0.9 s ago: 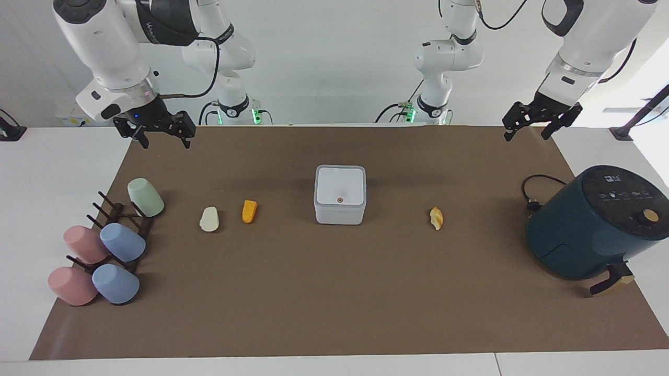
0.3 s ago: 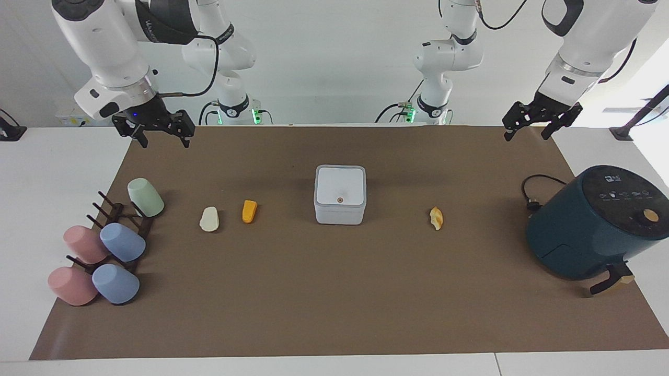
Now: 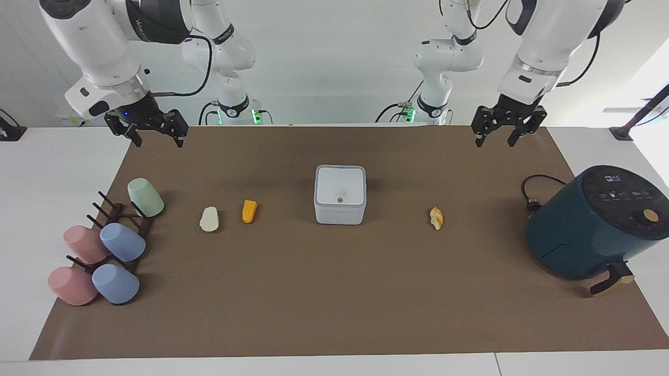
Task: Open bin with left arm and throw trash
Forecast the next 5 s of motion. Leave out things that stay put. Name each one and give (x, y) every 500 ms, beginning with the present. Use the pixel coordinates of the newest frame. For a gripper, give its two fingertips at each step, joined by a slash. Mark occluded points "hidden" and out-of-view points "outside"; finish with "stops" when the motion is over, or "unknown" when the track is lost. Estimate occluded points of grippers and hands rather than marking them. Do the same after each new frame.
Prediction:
pale cream food scrap: (209, 219) (209, 219) (209, 219) (209, 219) (209, 219) (213, 220) (285, 197) (330, 184) (339, 182) (352, 188) (354, 189)
left gripper: (138, 146)/(181, 147) (142, 147)/(185, 147) (166, 184)/(206, 182) (190, 215)/(224, 210) (198, 223)/(227, 218) (209, 217)/(219, 215) (283, 192)/(292, 191) (328, 180)/(337, 178) (324, 178)/(348, 180) (319, 178)/(349, 182) (276, 205)/(311, 202)
right gripper: (479, 146)/(511, 146) (426, 166)/(434, 166) (371, 189)/(374, 189) (343, 203)/(346, 203) (340, 201)/(344, 201) (378, 164)/(381, 164) (437, 160)/(443, 160) (486, 153)/(505, 152) (500, 155)/(535, 154) (465, 184)/(500, 185) (435, 206)/(466, 208)

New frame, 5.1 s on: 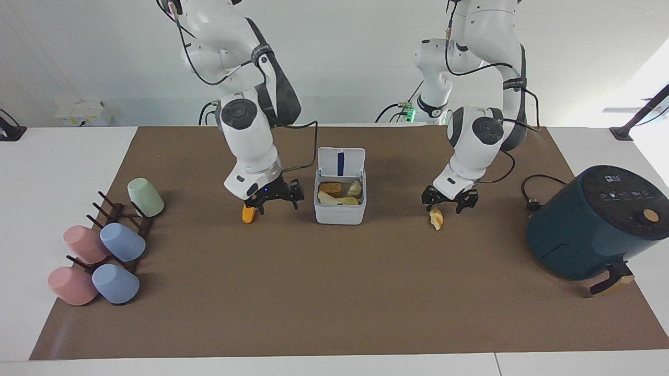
orange food scrap: (249, 211) (249, 211) (248, 213) (247, 214) (247, 213) (267, 202) (326, 179) (337, 189) stops
yellow peel scrap: (436, 218) (433, 218) (415, 205) (364, 193) (352, 195) stops
left gripper: (261, 214)/(297, 209) (236, 220)/(269, 217) (227, 221)/(258, 220) (232, 217)/(258, 215) (240, 213)/(255, 213) (261, 199)/(275, 200) (320, 172)/(334, 173) (327, 176)/(347, 178) (296, 168)/(330, 171) (199, 146)/(242, 146) (161, 147)/(203, 146)
right gripper: (428, 211)/(458, 213) (426, 215)/(438, 214) (410, 199)/(417, 198) (358, 185)/(368, 184) (354, 179)/(377, 180) (407, 174)/(440, 172) (469, 165)/(503, 163) (500, 148)/(537, 147) (502, 142)/(540, 141) stops

